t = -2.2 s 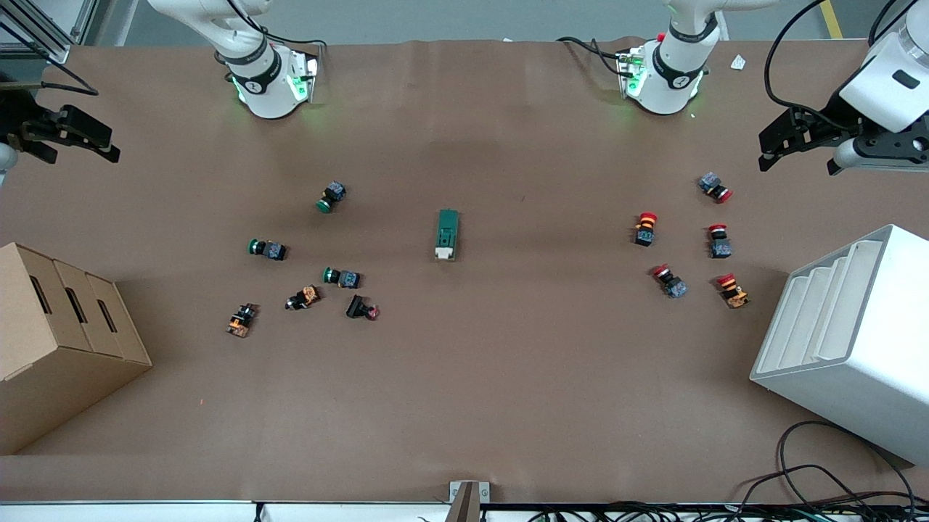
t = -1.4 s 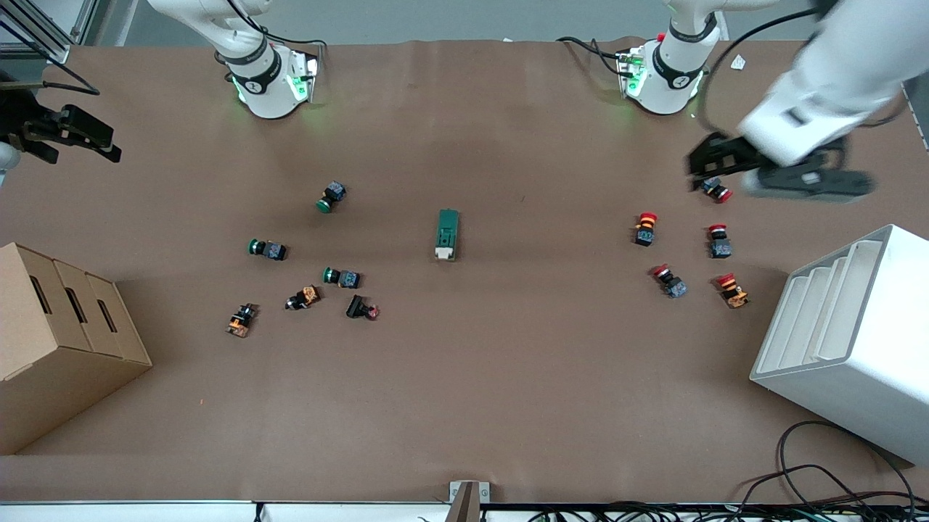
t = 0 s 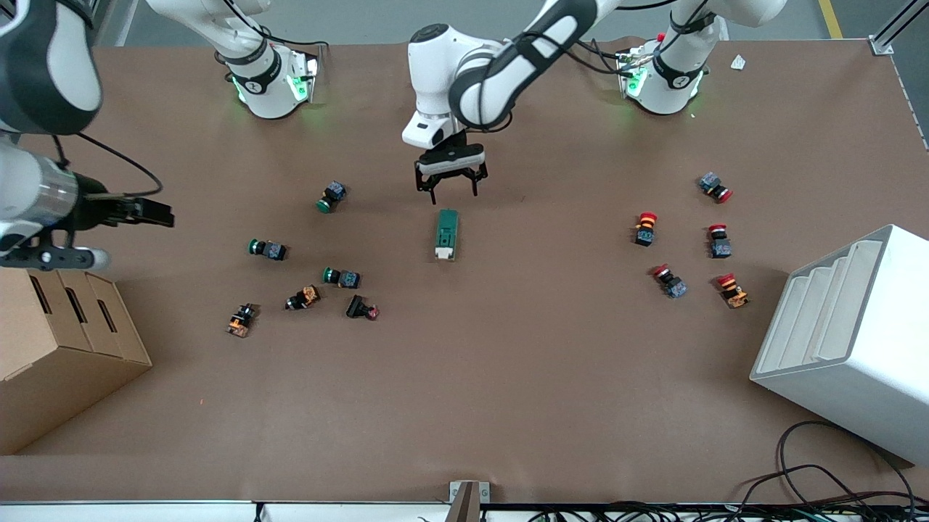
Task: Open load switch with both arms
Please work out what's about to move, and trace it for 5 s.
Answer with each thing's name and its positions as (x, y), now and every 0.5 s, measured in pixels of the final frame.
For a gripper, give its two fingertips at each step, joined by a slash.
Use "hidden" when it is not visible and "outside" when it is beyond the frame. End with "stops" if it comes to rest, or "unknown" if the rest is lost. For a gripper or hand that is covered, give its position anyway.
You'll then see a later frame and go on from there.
robot's left gripper: (435, 202)/(473, 194) (432, 213)/(467, 209) (431, 213)/(465, 213) (434, 217)/(469, 217) stops
robot's right gripper: (121, 221)/(174, 222) (191, 225)/(239, 238) (233, 242)/(277, 260) (322, 236)/(353, 268) (394, 237)/(408, 274) (420, 232)/(429, 268) (434, 221)/(444, 257) (436, 206)/(446, 242) (433, 197)/(444, 233) (433, 191)/(445, 226) (435, 189)/(446, 224)

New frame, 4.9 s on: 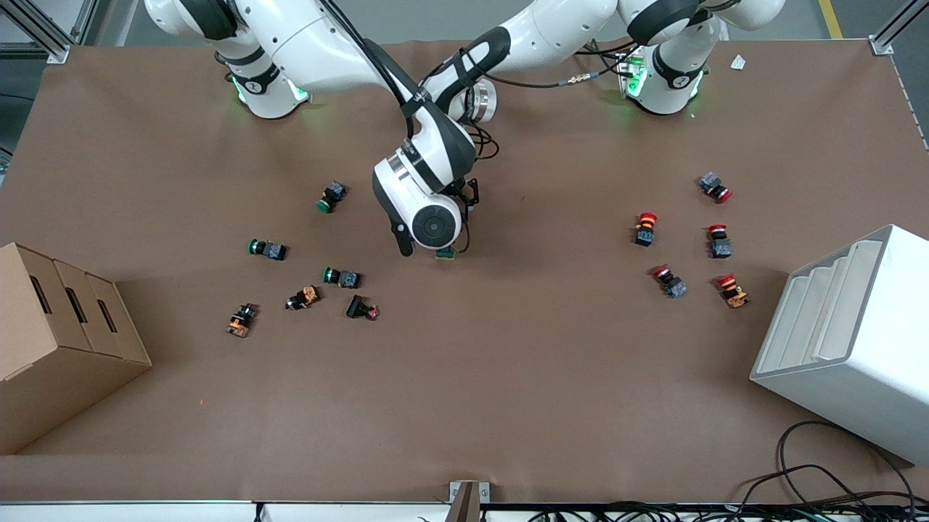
robot's left gripper: (430, 221)/(465, 222) (430, 221)/(465, 222) (430, 221)/(465, 222) (430, 221)/(464, 222) (430, 221)/(464, 222) (428, 224)/(463, 224) (428, 224)/(463, 223) (420, 223)/(458, 216) (433, 236)/(479, 223) (526, 269)/(575, 249) (631, 272)/(685, 254)
robot's right gripper: (435, 189)/(446, 224) (435, 188)/(447, 224) (436, 187)/(449, 222) (436, 182)/(450, 216) (434, 182)/(448, 216) (422, 194)/(442, 225) (334, 248)/(368, 272) (200, 271)/(246, 278) (110, 265)/(161, 266) (80, 246)/(135, 249) (71, 242)/(127, 244)

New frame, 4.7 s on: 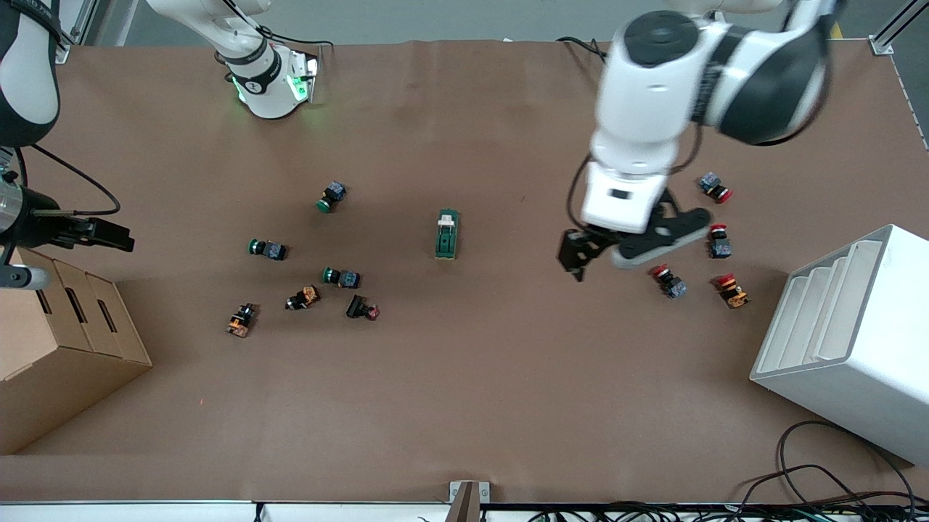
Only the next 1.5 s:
robot's left gripper: (578, 277)/(629, 256) (677, 259)/(735, 245) (720, 212)/(784, 207) (762, 176)/(824, 177)

